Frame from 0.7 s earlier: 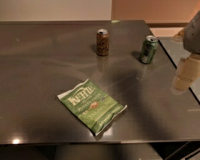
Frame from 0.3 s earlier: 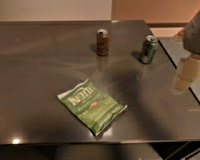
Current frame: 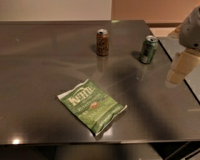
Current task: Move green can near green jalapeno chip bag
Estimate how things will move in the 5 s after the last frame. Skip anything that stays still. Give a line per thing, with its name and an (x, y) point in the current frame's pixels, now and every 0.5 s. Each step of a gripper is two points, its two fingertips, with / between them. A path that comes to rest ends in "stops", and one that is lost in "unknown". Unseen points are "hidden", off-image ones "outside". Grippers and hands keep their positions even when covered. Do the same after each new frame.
green soda can: (148, 50) (148, 50) (148, 50) (148, 50) (148, 50) (149, 49) (149, 48) (147, 48) (142, 51) (135, 59) (126, 69)
robot gripper: (170, 85)/(168, 36) (165, 69)/(169, 29) (161, 58)/(170, 26) (156, 53)/(167, 27) (151, 54)/(161, 32) (149, 53)/(156, 39) (148, 49)/(153, 42) (146, 49)/(150, 41) (142, 53)/(145, 43) (136, 61)/(137, 48) (129, 72)/(127, 56)

